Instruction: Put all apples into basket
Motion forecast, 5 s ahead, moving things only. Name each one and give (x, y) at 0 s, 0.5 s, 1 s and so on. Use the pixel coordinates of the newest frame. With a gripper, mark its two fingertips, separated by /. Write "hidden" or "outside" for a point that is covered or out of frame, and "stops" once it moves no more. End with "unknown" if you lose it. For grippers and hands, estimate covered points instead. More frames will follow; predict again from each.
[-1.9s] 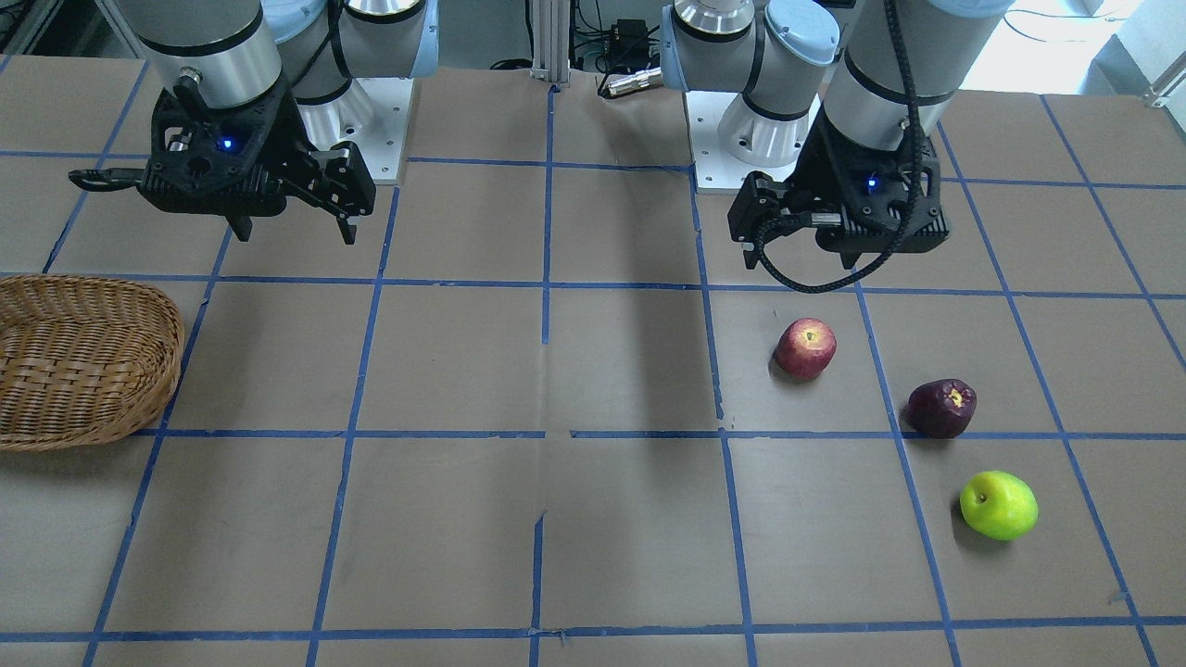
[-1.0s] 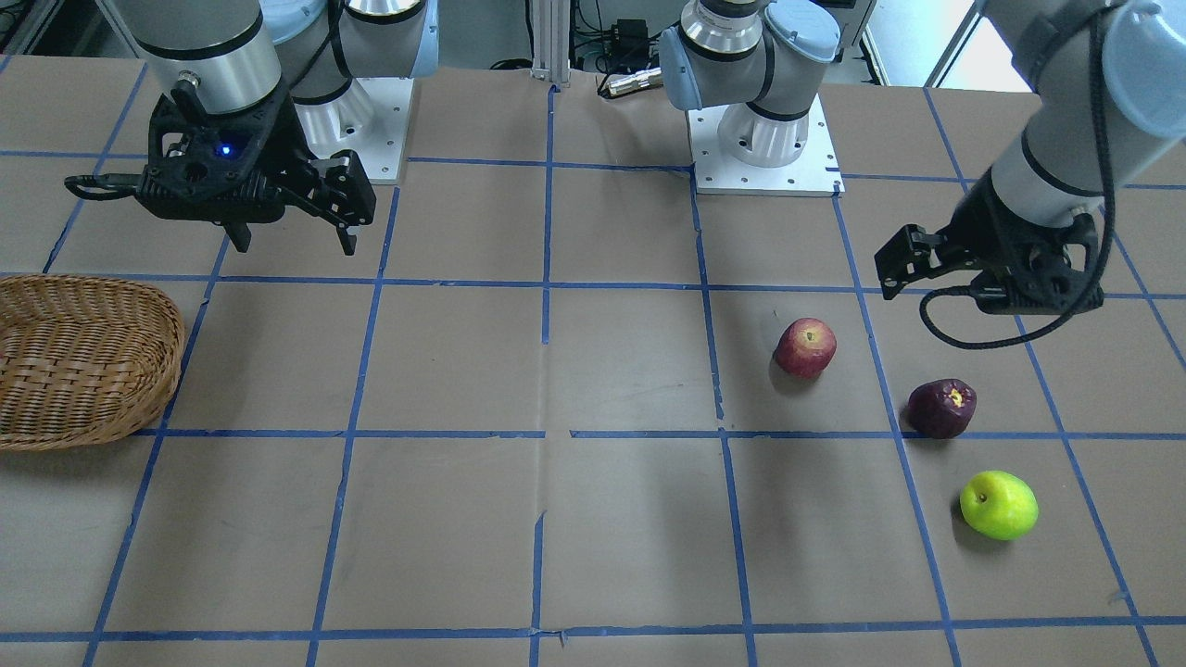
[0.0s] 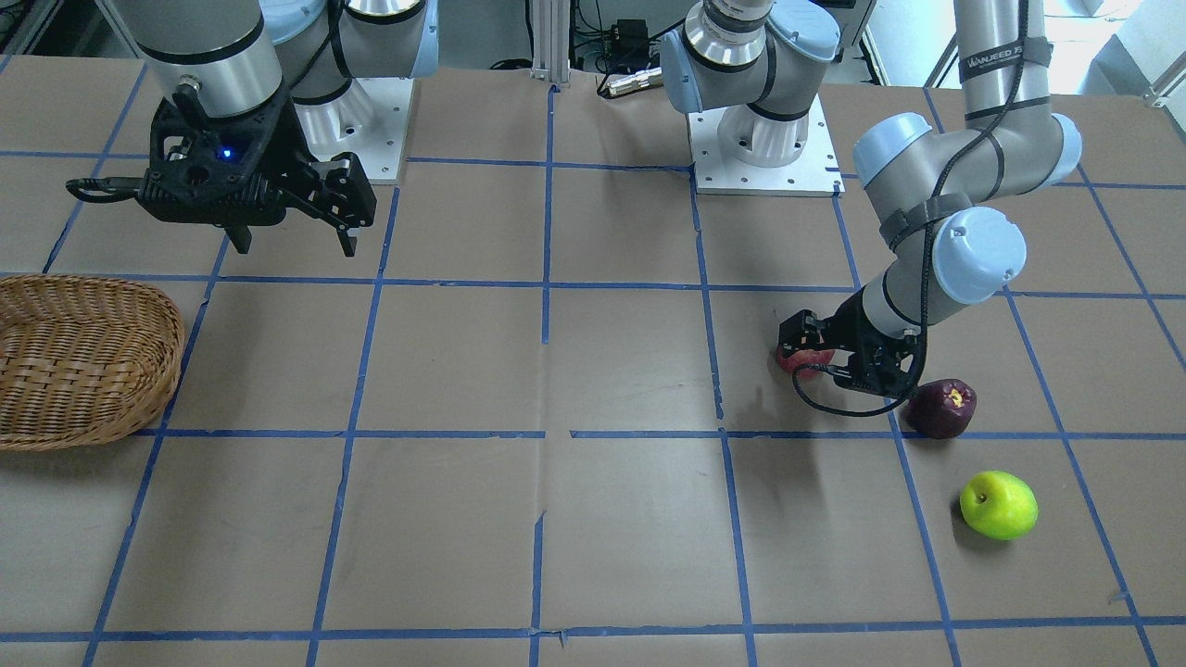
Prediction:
red apple: (804, 346) (804, 346) (755, 363) (668, 393) (582, 422) (554, 432) (554, 432) (554, 432) (550, 432) (546, 433) (383, 406)
dark purple apple: (941, 408) (941, 408) (941, 408) (941, 408) (941, 408) (941, 408) (941, 408) (941, 408) (942, 402) (943, 394) (851, 402)
robot's left gripper: (846, 365)/(787, 352) (838, 360)/(781, 350) (836, 366)/(786, 359) (715, 401)/(658, 393) (590, 420)/(535, 413) (624, 447)/(554, 444) (865, 450)/(791, 445) (1015, 433)/(946, 425) (995, 440)/(932, 433) (964, 422)/(916, 417) (945, 425)/(898, 422)
robot's right gripper: (347, 252)/(251, 250) (348, 252)/(251, 250) (348, 252)/(252, 249) (348, 251)/(251, 249) (348, 252)/(252, 250) (362, 260)/(268, 259) (480, 345)/(396, 344) (574, 394)/(503, 390) (585, 418)/(519, 416) (579, 426)/(522, 425) (442, 413)/(377, 410)

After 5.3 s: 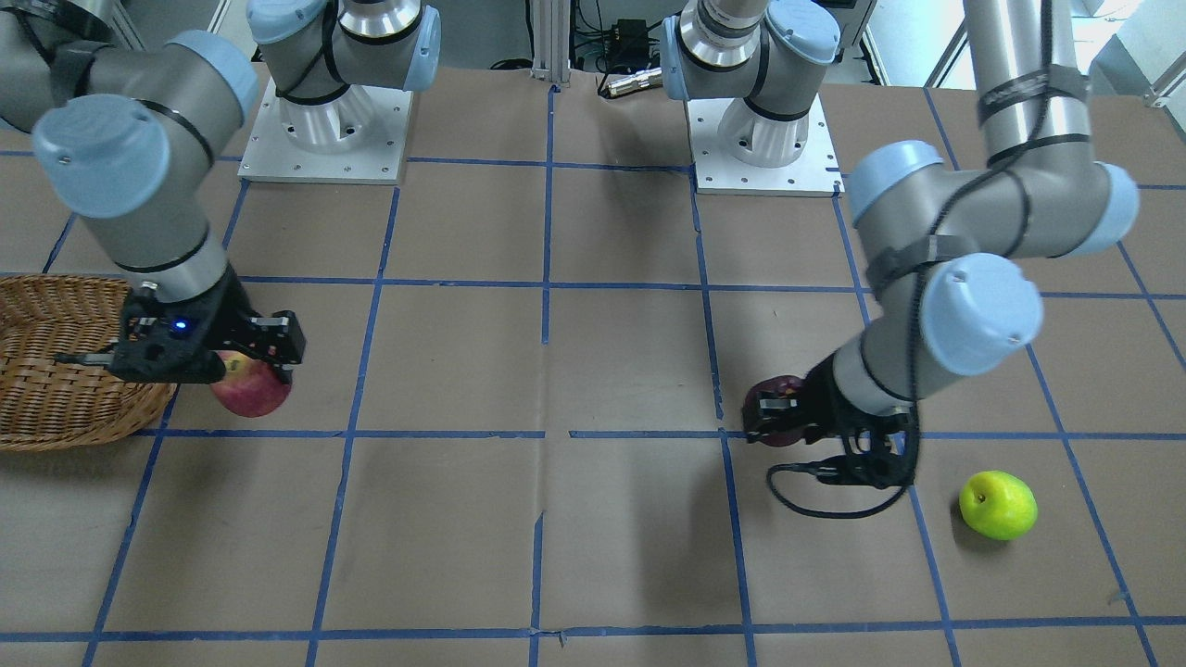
red apple: (250, 384) (72, 353) (3, 361) (7, 366) (12, 372) stops
dark purple apple: (776, 409) (574, 435) (536, 437) (536, 437) (536, 437) (536, 437) (536, 437) (536, 437) (536, 437) hidden hidden
green apple: (997, 504) (997, 504) (997, 504) (997, 504) (997, 504) (997, 504) (997, 504) (997, 501) (966, 485) (832, 448) (716, 441)
robot's left gripper: (798, 437)/(747, 436) (589, 448)/(539, 451) (580, 447)/(513, 453) (744, 466)/(668, 465) (973, 486)/(897, 472) (1059, 520)/(989, 497) (1050, 528)/(988, 505) (1024, 524)/(971, 504) (1004, 510)/(958, 498) (855, 459)/(808, 454) (746, 436)/(696, 438)
robot's right gripper: (286, 380)/(218, 380) (106, 352)/(38, 358) (10, 357)/outside (2, 357)/outside (31, 335)/outside (240, 362)/(158, 375) (446, 390)/(371, 388) (564, 427)/(493, 422) (559, 440)/(492, 434) (555, 445)/(495, 443) (492, 446)/(429, 449)

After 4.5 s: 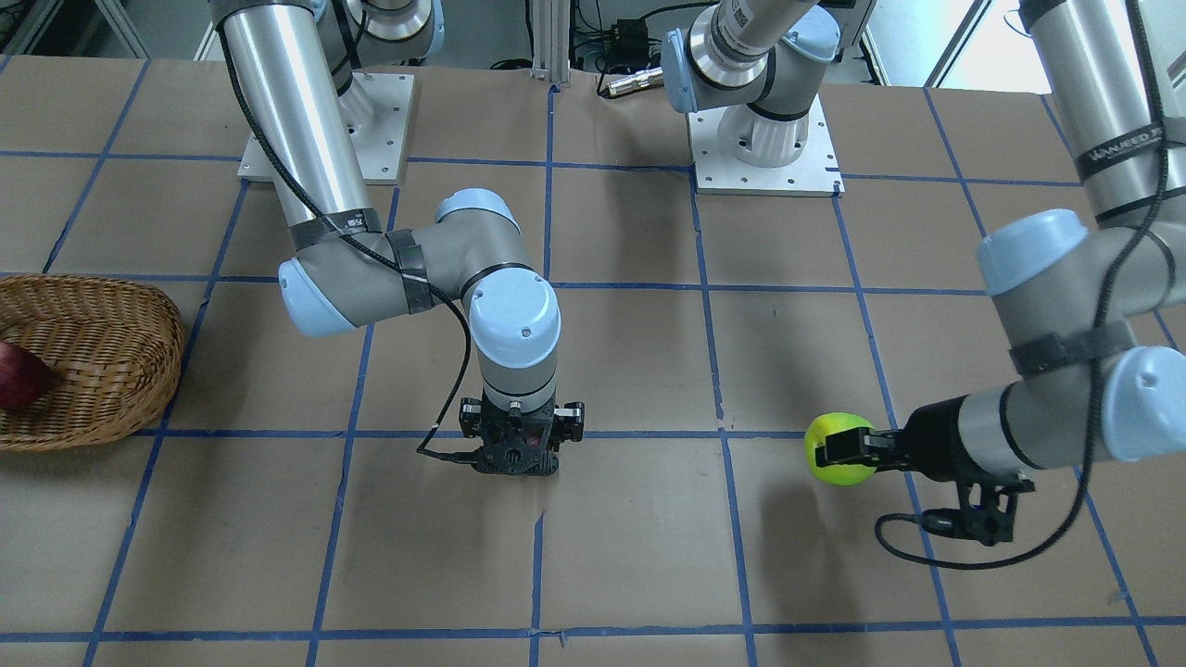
dark purple apple: hidden hidden hidden (97, 367) (35, 369) (35, 378) stops
green apple: (841, 448) (725, 441) (609, 434) (546, 432) (555, 435) stops
robot's left gripper: (865, 463)/(818, 458) (756, 436)/(707, 437) (600, 431)/(547, 433) (577, 435)/(522, 437) (667, 425)/(588, 429) (818, 288)/(726, 287) (867, 261)/(776, 264) stops
robot's right gripper: (556, 445)/(494, 442) (505, 447)/(442, 449) (291, 411)/(222, 419) (124, 360)/(55, 372) (70, 372)/(4, 385) (65, 377)/outside (78, 351)/outside (233, 364)/(152, 375) (434, 402)/(357, 402) (566, 431)/(493, 431) (595, 439)/(527, 440)

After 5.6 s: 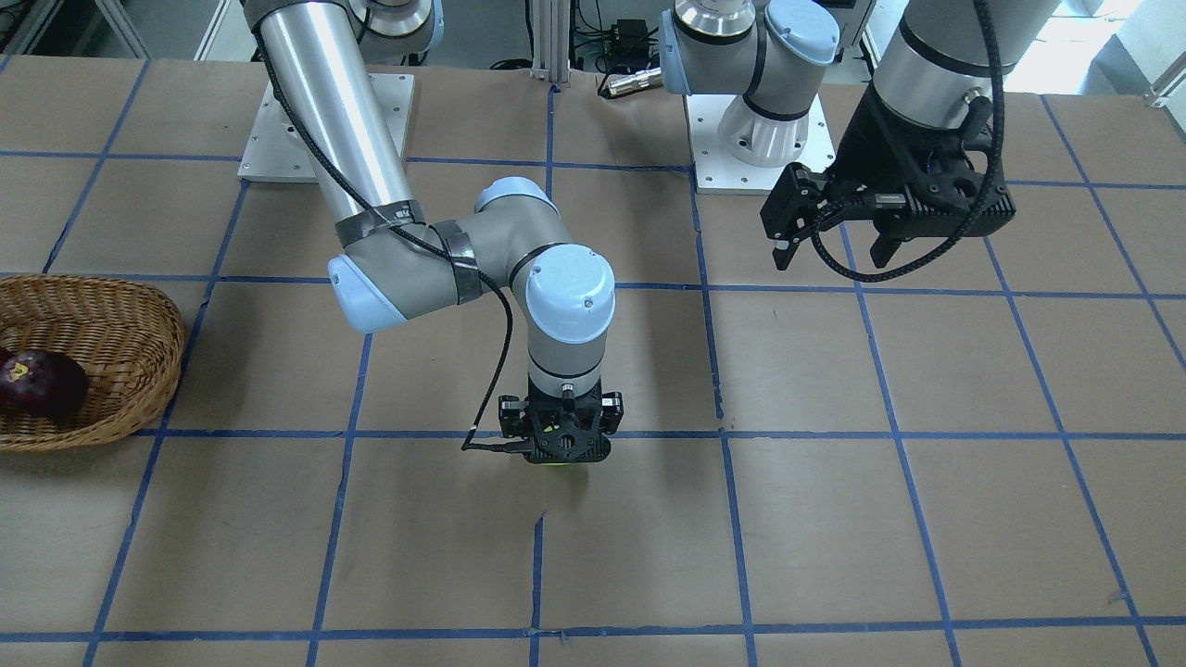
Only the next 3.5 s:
green apple: (558, 434) (397, 408) (237, 383) (98, 360) (112, 353) (125, 346) stops
robot's right gripper: (588, 441)/(528, 443) (448, 432)/(386, 431) (232, 392)/(168, 395) (132, 365)/(71, 372) (122, 353)/(41, 363) (123, 301)/(30, 310) (222, 254)/(120, 263) (321, 267)/(222, 267)

